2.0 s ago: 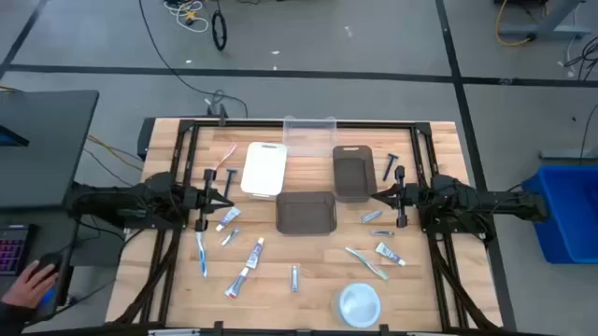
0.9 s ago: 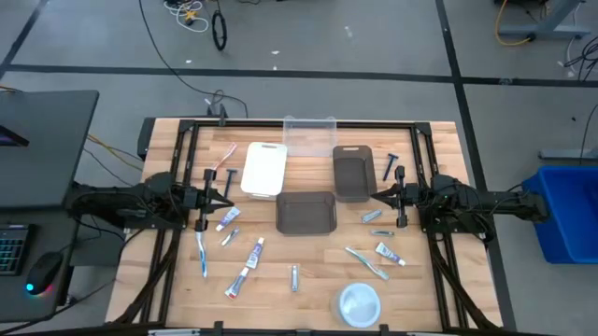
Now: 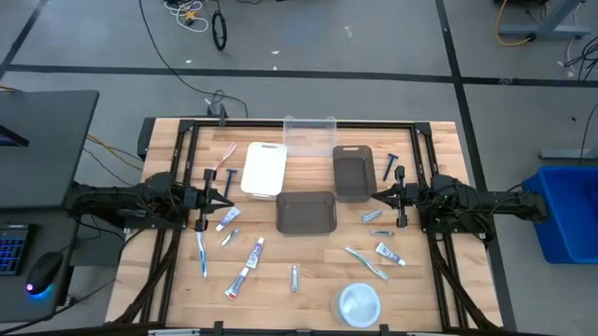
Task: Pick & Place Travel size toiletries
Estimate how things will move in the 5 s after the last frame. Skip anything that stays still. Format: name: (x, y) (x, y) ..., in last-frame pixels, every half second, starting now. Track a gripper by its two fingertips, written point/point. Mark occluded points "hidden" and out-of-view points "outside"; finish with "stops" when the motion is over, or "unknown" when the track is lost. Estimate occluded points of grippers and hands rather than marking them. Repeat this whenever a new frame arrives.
robot's left gripper: (234, 204)/(234, 205) (234, 204)/(234, 205) (234, 204)/(234, 205) (233, 203)/(233, 204) (231, 206)/(230, 207) (221, 184)/(221, 185) (218, 165)/(218, 166) (238, 144)/(238, 145) (258, 145)/(258, 146) (254, 144)/(255, 145) (241, 132)/(241, 133)

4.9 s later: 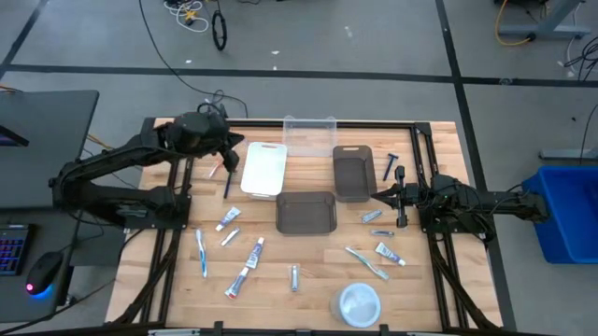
robot's left gripper: (244, 136)/(244, 137) (234, 124)/(235, 125) (226, 132)/(227, 133) (210, 130)/(215, 132) (205, 134)/(217, 139) (211, 142)/(222, 147) (214, 145)/(225, 150) (215, 151)/(225, 157) (214, 158)/(224, 164) stops

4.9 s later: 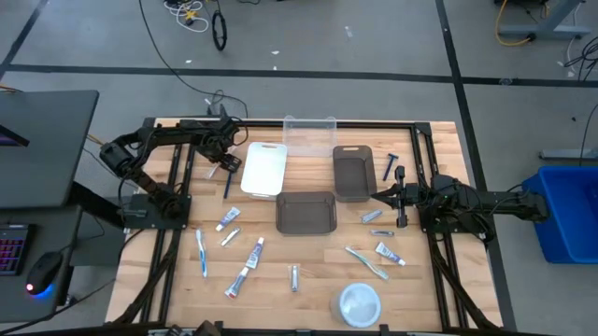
red and white toothbrush: (221, 161) (223, 161) (222, 161) (220, 161) (219, 156) (226, 139) (236, 120) (247, 106) (265, 96) (291, 100) (305, 103)
robot's left gripper: (218, 159)/(226, 164) (221, 161)/(225, 164) (222, 162)/(224, 163) (217, 163)/(219, 164) (215, 162)/(217, 163) (226, 136)/(228, 137) (237, 119)/(238, 120) (250, 111)/(252, 112) (267, 102)/(269, 103) (292, 103)/(293, 105) (302, 106)/(303, 108)

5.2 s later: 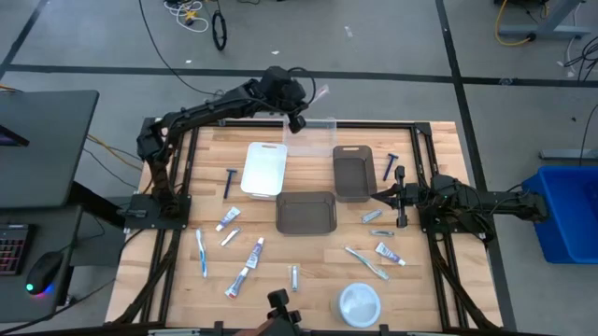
red and white toothbrush: (307, 103) (315, 111) (313, 120) (311, 130) (310, 138) stops
robot's left gripper: (306, 106)/(307, 107) (313, 114)/(313, 116) (311, 122)/(311, 124) (308, 122)/(310, 127) (307, 122)/(310, 130) (310, 124)/(311, 128) (313, 133)/(313, 133) (305, 152)/(305, 152) (284, 167)/(284, 167) (267, 168)/(267, 168) (246, 162)/(246, 163)

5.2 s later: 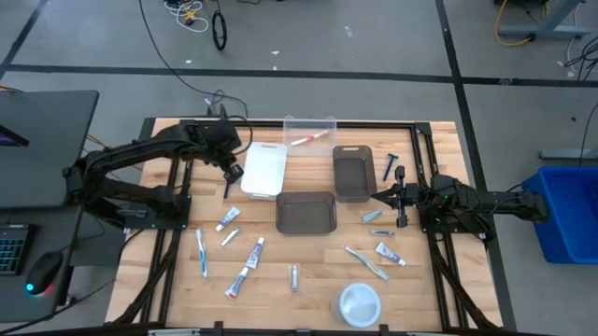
robot's left gripper: (235, 160)/(235, 160) (224, 161)/(225, 162) (216, 175)/(222, 177) (215, 170)/(226, 173) (218, 165)/(229, 170) (217, 173)/(228, 177) (216, 179)/(227, 184) (217, 188)/(228, 193) (222, 191)/(232, 196) stops

